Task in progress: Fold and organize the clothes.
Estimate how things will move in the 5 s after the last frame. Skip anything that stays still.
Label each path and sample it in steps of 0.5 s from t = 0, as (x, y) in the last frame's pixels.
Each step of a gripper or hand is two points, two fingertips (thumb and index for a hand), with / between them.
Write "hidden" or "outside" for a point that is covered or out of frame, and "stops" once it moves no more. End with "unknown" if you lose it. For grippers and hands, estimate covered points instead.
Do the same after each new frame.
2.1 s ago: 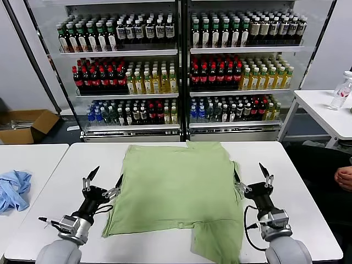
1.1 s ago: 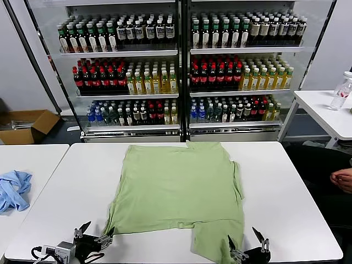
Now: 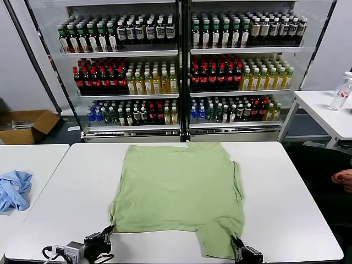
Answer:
light green shirt: (180, 193) (179, 198) (177, 200) (179, 186) (180, 184) (180, 183) (180, 184) (180, 187) (180, 189) (178, 202) (177, 208)
human hand: (337, 176)/(333, 179) (336, 176)/(332, 179) (336, 175)/(331, 179) (336, 175)/(332, 179) (337, 175)/(332, 178) (343, 174)/(339, 177) (345, 174)/(344, 179) (343, 176)/(345, 181) (341, 178)/(345, 184) (344, 184)/(348, 188) (346, 186)/(349, 190)
robot's left gripper: (112, 229)/(113, 229) (105, 235)/(106, 236) (99, 225)/(100, 225) (113, 197)/(114, 198) (120, 183)/(121, 184) (111, 181)/(121, 182) (101, 196)/(122, 198) (110, 203)/(121, 204) (116, 207)/(117, 207) (107, 229)/(108, 229) (101, 217)/(114, 220)
robot's right gripper: (235, 234)/(233, 234) (238, 240)/(237, 240) (241, 221)/(239, 221) (242, 198)/(241, 199) (234, 191)/(232, 192) (245, 193)/(231, 196) (247, 206)/(226, 209) (239, 209)/(231, 210) (241, 213)/(239, 213) (246, 228)/(242, 229) (256, 205)/(238, 209)

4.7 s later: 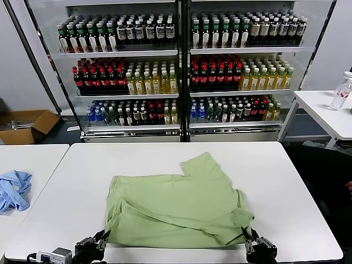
light green shirt: (177, 208) (177, 208) (177, 209) (176, 209) (176, 209) (176, 209) (176, 209) (175, 211) (174, 217) (174, 221) (174, 222)
robot's left gripper: (105, 230)/(109, 231) (103, 206)/(121, 209) (109, 182)/(129, 186) (109, 174)/(127, 176) (104, 174)/(122, 176) (111, 178)/(121, 179) (118, 180)/(119, 180) (114, 178)/(115, 178) (113, 188)/(114, 189) (113, 196)/(114, 196) (112, 201)/(113, 202)
robot's right gripper: (251, 222)/(242, 224) (254, 190)/(232, 194) (234, 160)/(214, 163) (221, 148)/(203, 150) (217, 151)/(200, 153) (211, 155)/(203, 156) (209, 154)/(208, 154) (217, 160)/(216, 160) (225, 183)/(223, 184) (231, 200)/(229, 200) (234, 210)/(232, 210)

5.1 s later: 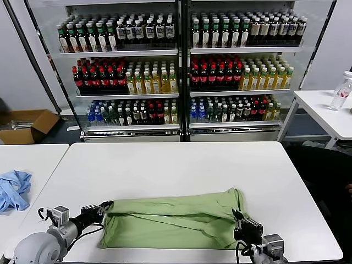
light green shirt: (174, 222) (174, 222) (174, 222) (174, 222) (155, 219) (136, 215) (135, 213) (150, 215) (152, 215) stops
human hand: (347, 187)/(349, 191) (346, 187)/(349, 191) (345, 187)/(349, 191) outside outside outside (338, 154)/(337, 161) (337, 152)/(333, 154) (335, 151)/(332, 148) (328, 154)/(323, 151) (328, 153)/(322, 150)
robot's left gripper: (112, 202)/(113, 202) (103, 197)/(113, 200) (97, 207)/(119, 206) (107, 215)/(121, 211) (115, 212)/(117, 212) (75, 197)/(77, 197) (94, 191)/(95, 191) (153, 196)/(154, 196) (173, 190)/(180, 190) (132, 189)/(152, 189) (113, 201)/(134, 201)
robot's right gripper: (234, 211)/(233, 211) (243, 205)/(231, 207) (250, 204)/(225, 209) (250, 205)/(225, 209) (251, 204)/(226, 209) (250, 203)/(225, 208) (251, 203)/(226, 208) (254, 202)/(229, 207) stops

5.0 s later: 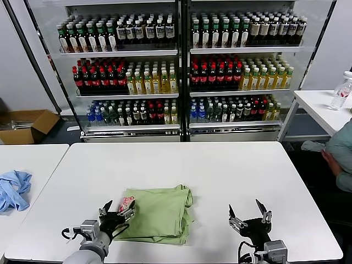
light green shirt: (153, 215) (151, 215) (146, 215) (95, 200) (108, 197) (143, 198) (156, 200) (161, 202) (161, 202) (160, 201) (179, 195)
human hand: (328, 153)/(322, 150) (329, 155)/(324, 152) (326, 153)/(321, 150) (326, 153)/(321, 149) (322, 158)/(314, 157) outside outside outside outside outside outside
robot's left gripper: (113, 201)/(134, 201) (118, 207)/(131, 206) (120, 203)/(122, 203) (61, 172)/(63, 172) (129, 185)/(131, 185) (171, 183)/(173, 183) (173, 170)/(184, 169) (121, 160)/(144, 163) (114, 161)/(137, 167) (110, 162)/(134, 168) (111, 159)/(135, 166)
robot's right gripper: (256, 201)/(230, 206) (255, 202)/(229, 206) (257, 201)/(231, 206) (258, 198)/(232, 202) (260, 199)/(234, 204) (266, 197)/(240, 202) (263, 193)/(237, 198) (227, 194)/(204, 197) (203, 201)/(184, 204) (190, 199)/(182, 200) (207, 188)/(205, 189)

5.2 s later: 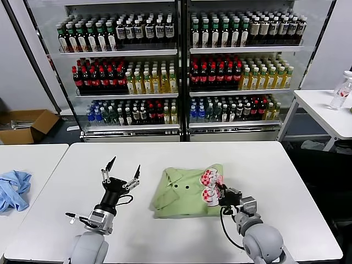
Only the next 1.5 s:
robot's left gripper: (114, 157)/(138, 165) (119, 150)/(141, 159) (123, 150)/(145, 157) (121, 150)/(143, 157)
robot's right gripper: (218, 183)/(216, 184) (241, 172)/(228, 175) (262, 156)/(239, 162) (272, 151)/(249, 156)

